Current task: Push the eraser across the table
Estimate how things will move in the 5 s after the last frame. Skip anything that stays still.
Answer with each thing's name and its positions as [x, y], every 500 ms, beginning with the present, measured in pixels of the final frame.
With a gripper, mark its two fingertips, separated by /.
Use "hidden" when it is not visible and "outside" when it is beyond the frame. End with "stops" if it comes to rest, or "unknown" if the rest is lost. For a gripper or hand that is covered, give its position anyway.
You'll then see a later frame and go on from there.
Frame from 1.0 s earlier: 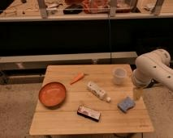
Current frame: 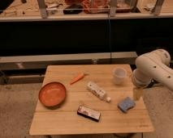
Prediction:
robot's right gripper: [134, 100]/[129, 81] [134, 100]/[129, 81] [129, 105]/[123, 86] [127, 109]/[119, 89] [124, 113]/[116, 93] [122, 116]/[113, 96] [120, 117]/[112, 97] [119, 118]/[110, 98] [119, 120]/[110, 100] [118, 121]/[109, 101] [118, 122]/[109, 102]

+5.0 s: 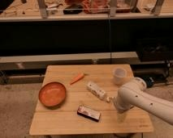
black eraser with white label: [89, 113] [89, 113] [89, 113] [89, 113] [89, 113] [89, 113] [89, 113] [88, 113] [83, 113] [80, 113] [73, 113]
robot's right gripper: [118, 122]/[109, 102] [116, 120]/[110, 106] [113, 116]/[112, 113] [111, 117]/[111, 116] [110, 117]/[109, 116] [108, 117]/[108, 116] [106, 117]/[105, 116] [102, 118]/[101, 116] [97, 117]/[96, 116] [93, 116]/[93, 115] [87, 114]/[86, 113]

